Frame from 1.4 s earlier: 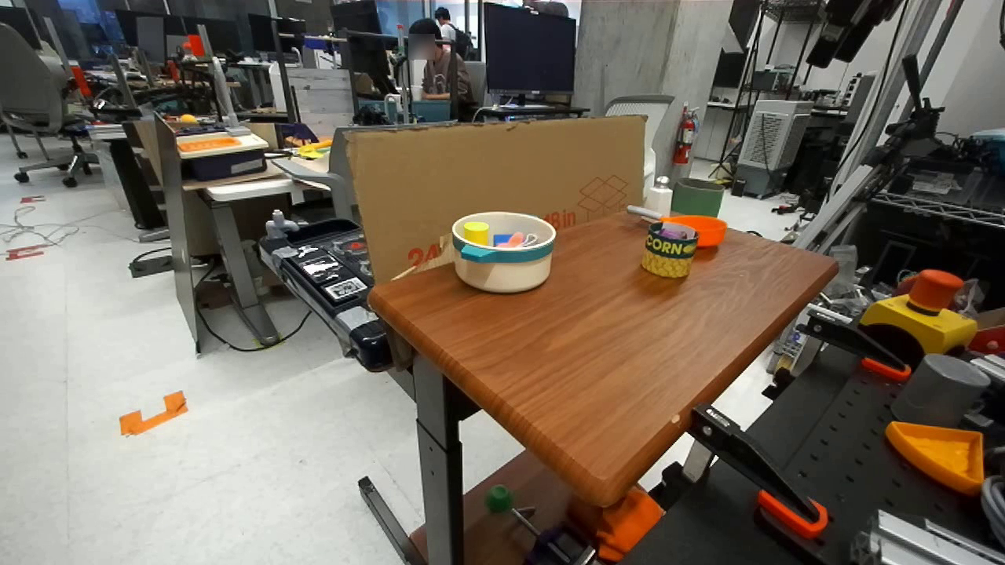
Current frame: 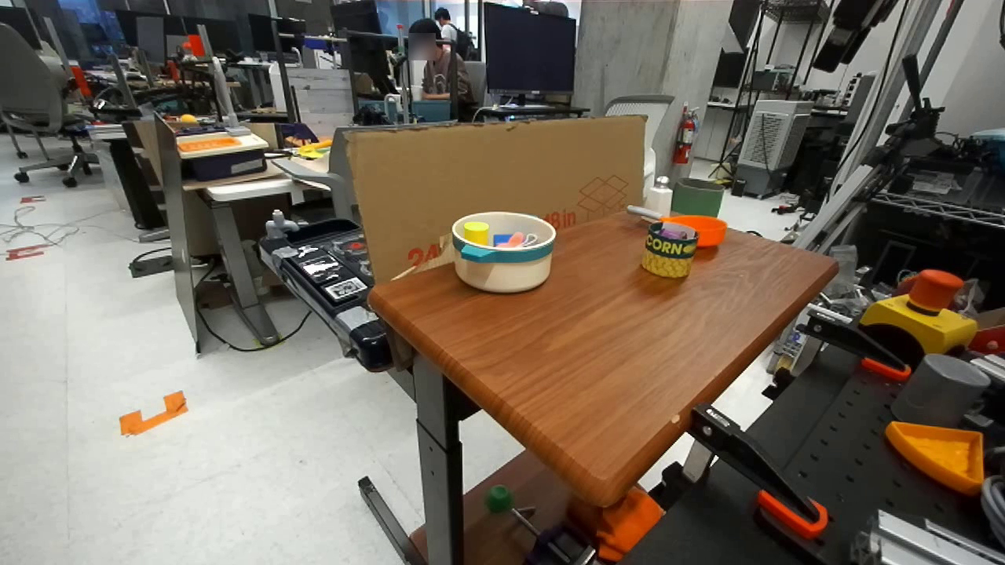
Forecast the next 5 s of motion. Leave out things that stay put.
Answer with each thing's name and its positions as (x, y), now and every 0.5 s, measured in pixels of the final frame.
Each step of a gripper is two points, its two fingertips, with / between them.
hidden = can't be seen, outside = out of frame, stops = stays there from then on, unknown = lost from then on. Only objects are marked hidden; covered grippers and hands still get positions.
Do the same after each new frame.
gripper: (840, 62)/(824, 70) (807, 57)/(793, 70) (765, 54)/(740, 73) (749, 62)/(734, 66) (758, 86)/(743, 96) (779, 91)/(754, 106) (760, 82)/(716, 94) (772, 94)/(728, 111) (762, 101)/(723, 123) (730, 116)/(707, 137) (704, 143)/(683, 167)

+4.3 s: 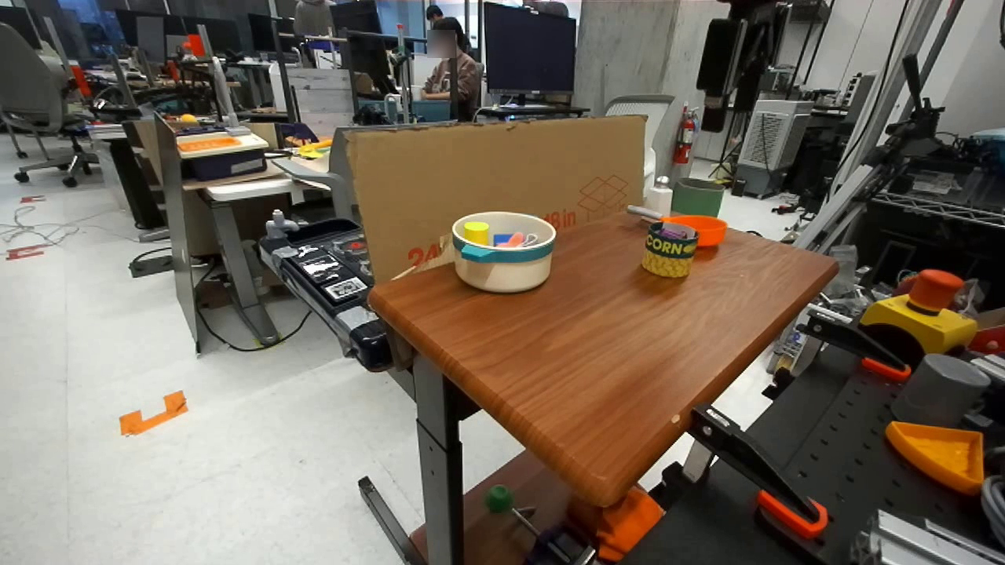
gripper: (742, 110)/(713, 130) (714, 129)/(692, 150) (700, 152)/(681, 180) (720, 128)/(696, 154) (744, 108)/(715, 126) (736, 125)/(705, 144) (725, 148)/(701, 167) (693, 166)/(681, 183) (696, 184)/(696, 199) (702, 190)/(704, 205) (705, 191)/(710, 208)

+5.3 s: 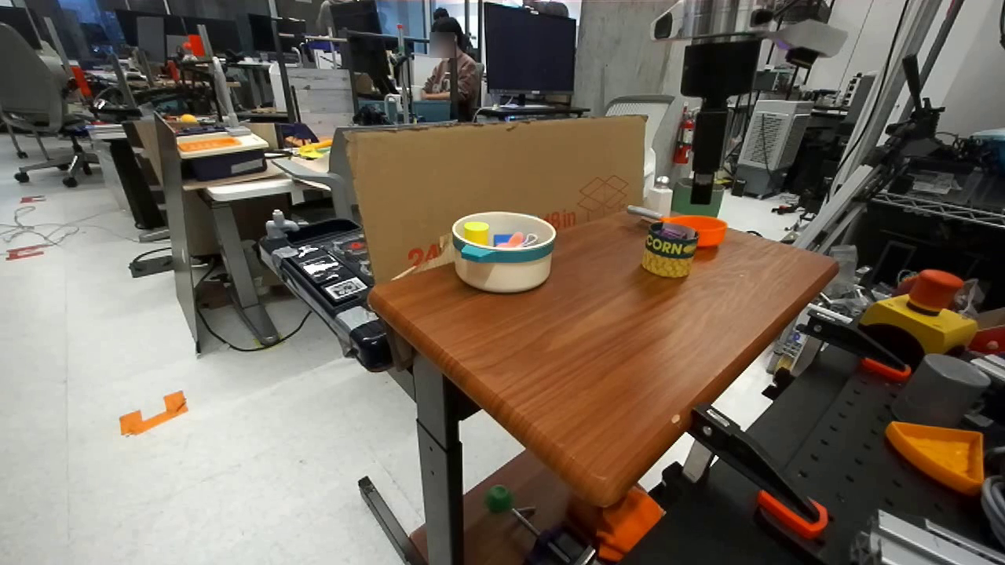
gripper: (701, 185)/(700, 204) (686, 183)/(669, 204) (685, 191)/(667, 212) (688, 210)/(672, 230) (684, 209)/(668, 229) (681, 215)/(667, 233) (674, 227)/(669, 234) (671, 230)/(671, 230) (672, 229)/(672, 230) (686, 199)/(686, 200) (694, 175)/(694, 189)

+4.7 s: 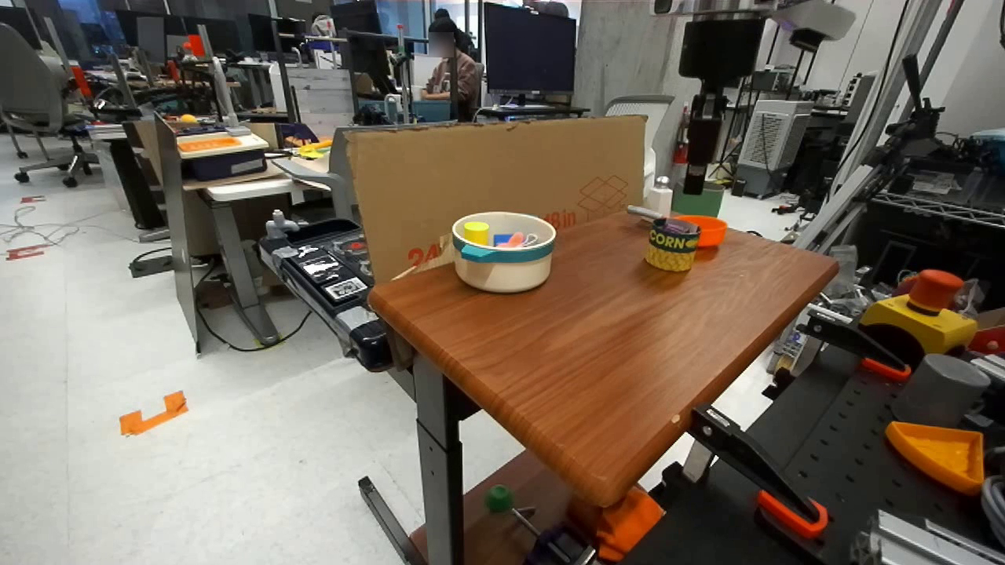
gripper: (692, 189)/(692, 194) (686, 164)/(684, 183) (655, 151)/(648, 175) (647, 111)/(641, 139) (647, 55)/(637, 77) outside outside (679, 30)/(655, 51) (702, 78)/(657, 99) (715, 85)/(668, 106) (712, 88)/(665, 108)

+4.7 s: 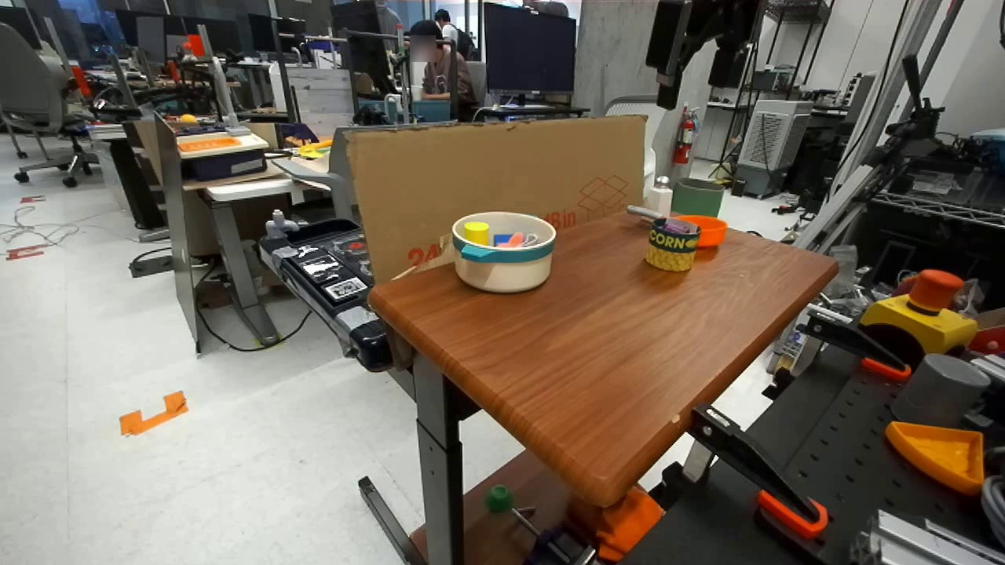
cream bowl with teal handles: (504, 253) (504, 253) (504, 253) (504, 253) (504, 253) (504, 253) (504, 253) (504, 253) (505, 253) (515, 240) (528, 223)
gripper: (715, 85)/(668, 106) (700, 85)/(652, 101) (642, 73)/(595, 82) (602, 98)/(559, 111) (571, 118)/(538, 130) (554, 131)/(528, 147) (533, 174)/(511, 196) (525, 200)/(510, 225) (533, 216)/(524, 241) (555, 234)/(555, 258) (565, 239)/(568, 262)

